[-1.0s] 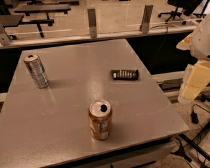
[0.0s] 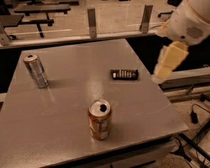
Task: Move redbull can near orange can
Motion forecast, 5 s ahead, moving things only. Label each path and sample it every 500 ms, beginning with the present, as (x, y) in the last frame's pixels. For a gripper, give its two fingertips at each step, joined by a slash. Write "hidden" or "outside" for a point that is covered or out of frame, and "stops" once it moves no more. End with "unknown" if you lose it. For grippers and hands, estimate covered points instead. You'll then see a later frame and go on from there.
silver redbull can: (36, 71) (36, 71) (36, 71) (36, 71) (36, 71) (36, 71) (36, 71) (36, 71) (35, 73) (40, 72) (51, 73)
robot gripper: (157, 81)/(163, 50) (126, 69)/(135, 40) (97, 67)/(108, 39) (70, 71)/(81, 43) (50, 73)/(61, 46) (33, 76)/(45, 49) (27, 78)/(38, 51) (25, 78)/(36, 53) (28, 73)/(34, 63) (33, 71)/(39, 61) (46, 73)/(51, 61)

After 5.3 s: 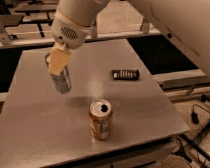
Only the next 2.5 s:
silver redbull can: (58, 73) (63, 83) (67, 93) (71, 101) (74, 104) (76, 106)
robot gripper: (55, 73)/(60, 62) (59, 84)/(64, 72) (64, 95)/(68, 82) (68, 103)/(72, 90) (71, 107)/(75, 94) (70, 112)/(77, 91)

